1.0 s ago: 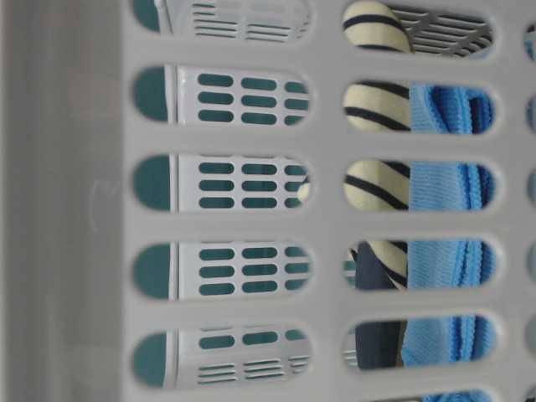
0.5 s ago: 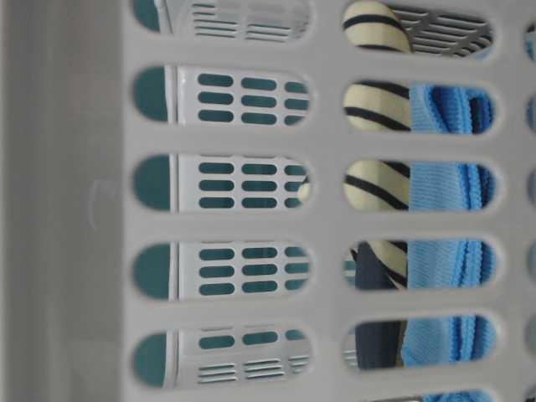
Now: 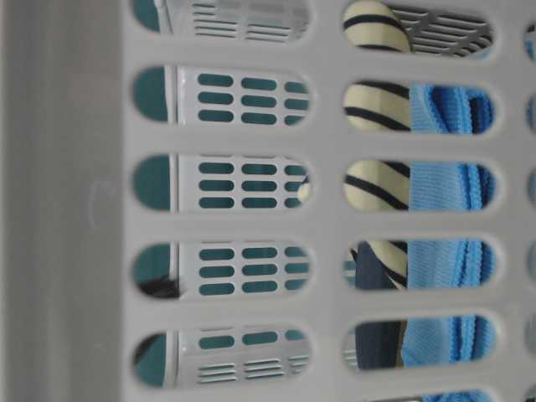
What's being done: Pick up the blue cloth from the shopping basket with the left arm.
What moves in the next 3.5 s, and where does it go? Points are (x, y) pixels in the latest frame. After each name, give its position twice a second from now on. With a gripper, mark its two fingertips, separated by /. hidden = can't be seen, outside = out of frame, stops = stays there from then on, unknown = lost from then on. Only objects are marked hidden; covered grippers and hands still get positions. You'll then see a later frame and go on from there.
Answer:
blue cloth: (462, 245) (465, 245) (467, 246) (323, 235) (107, 228) (97, 255) stops
left gripper: (179, 289)/(162, 328) (329, 251)/(308, 303) (478, 213)/(454, 278) (336, 205)/(322, 248) (104, 213)/(94, 249) (89, 234)/(79, 270) stops

